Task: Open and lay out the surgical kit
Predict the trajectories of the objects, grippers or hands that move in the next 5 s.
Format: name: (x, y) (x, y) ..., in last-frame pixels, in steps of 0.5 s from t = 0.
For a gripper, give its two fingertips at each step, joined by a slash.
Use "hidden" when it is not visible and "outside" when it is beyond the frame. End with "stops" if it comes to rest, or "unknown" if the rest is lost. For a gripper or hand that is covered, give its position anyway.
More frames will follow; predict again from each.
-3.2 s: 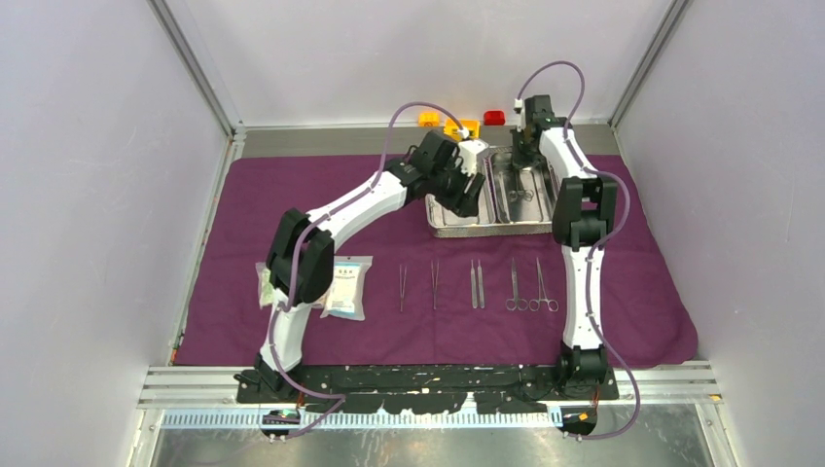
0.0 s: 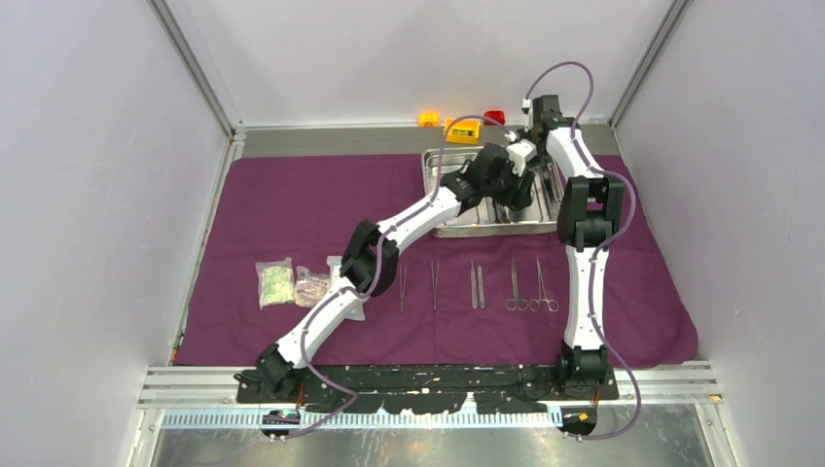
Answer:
robot's left gripper: (518, 193)/(532, 203) (518, 187)/(532, 203) (510, 195)/(523, 211) (511, 190)/(522, 203) (502, 190)/(514, 202) (485, 180)/(497, 193) (483, 182)/(495, 194) (479, 181)/(491, 193) (498, 158)/(512, 166) (504, 179)/(517, 183) (507, 183)/(521, 186)

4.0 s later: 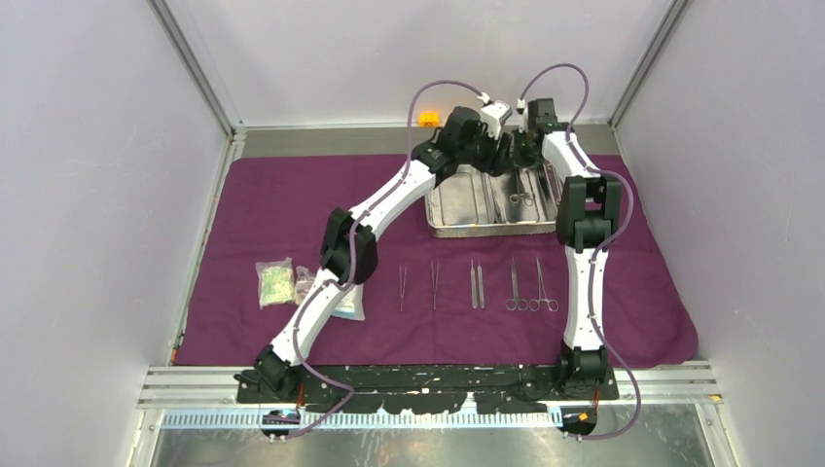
robot's left gripper: (499, 158)/(512, 166) (504, 179)/(517, 183) (507, 183)/(521, 187) (510, 185)/(523, 189) (510, 181)/(523, 185) (508, 176)/(521, 182) (505, 177)/(518, 183) (497, 170)/(510, 176) (495, 177)/(507, 182) (503, 172)/(515, 177) (515, 172)/(527, 177)

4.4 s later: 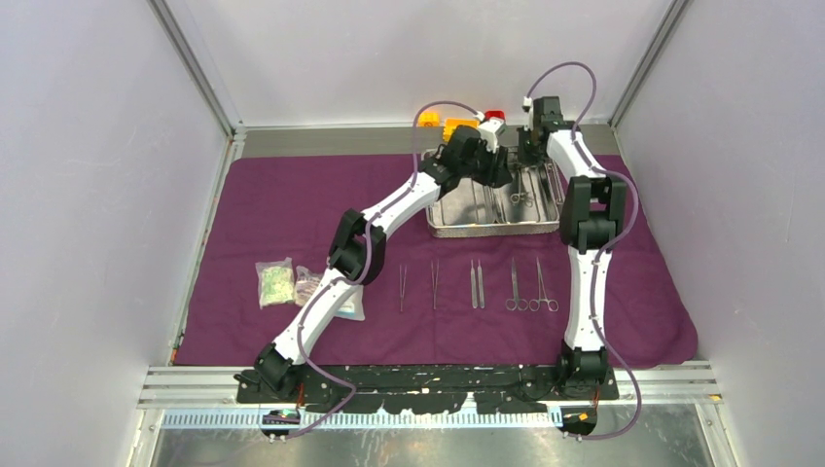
robot's left gripper: (501, 174)/(513, 179) (516, 169)/(528, 175) (512, 177)/(525, 183) (515, 175)/(529, 182) (517, 177)/(525, 181) (517, 176)/(529, 185) (500, 153)/(514, 164) (449, 159)/(464, 168) (448, 173)/(462, 181) (446, 178)/(461, 186) (445, 182)/(459, 190)
robot's right gripper: (519, 166)/(519, 166) (519, 159)/(519, 159) (519, 163)/(519, 163) (520, 158)/(520, 158) (522, 154)/(526, 154) (544, 142)/(558, 145) (545, 152)/(557, 153) (508, 172)/(520, 171) (505, 179)/(521, 178) (508, 187)/(521, 186) (514, 190)/(521, 190)

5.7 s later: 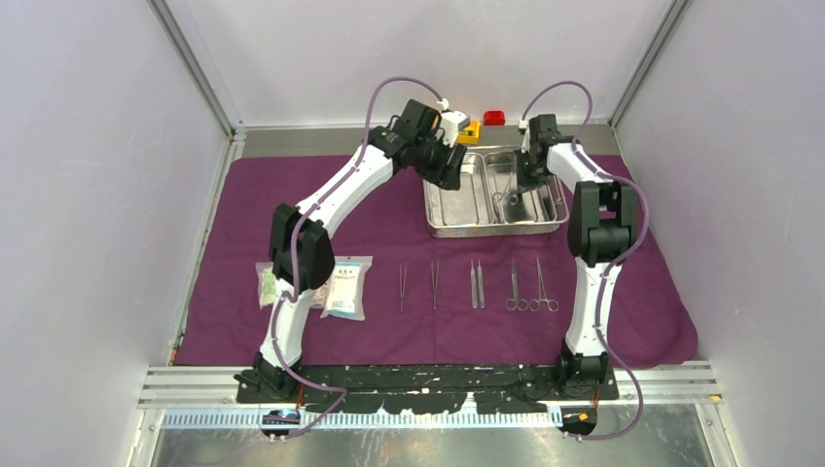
robot's left gripper: (444, 178)/(459, 186) (443, 178)/(458, 187) (442, 178)/(457, 187) (443, 176)/(458, 186) (446, 178)/(460, 187) (482, 164)/(494, 167) (507, 178)/(518, 179) (512, 174)/(525, 178) (514, 176)/(526, 182) (505, 172)/(517, 180) (501, 155)/(513, 164)
robot's right gripper: (519, 192)/(519, 192) (512, 182)/(522, 182) (509, 166)/(518, 166) (513, 166)/(515, 166) (514, 167)/(514, 167) (515, 166)/(515, 166) (523, 162)/(523, 162) (525, 161)/(525, 161) (526, 159)/(530, 160) (521, 162)/(531, 164) (510, 180)/(520, 181)

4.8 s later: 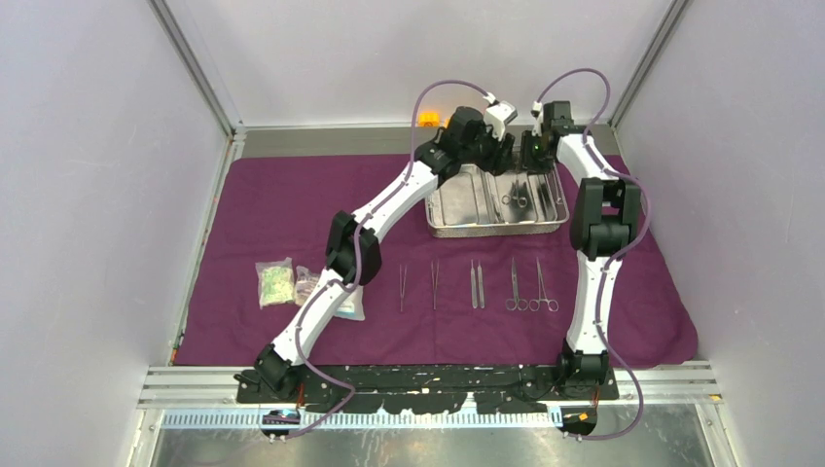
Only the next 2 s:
robot's left gripper: (504, 156)/(515, 165) (488, 162)/(499, 170) (455, 145)/(467, 153) (449, 150)/(460, 159) (432, 151)/(443, 159)
robot's right gripper: (516, 172)/(526, 173) (508, 183)/(516, 183) (512, 179)/(513, 179) (503, 185)/(504, 184) (493, 186)/(494, 185)

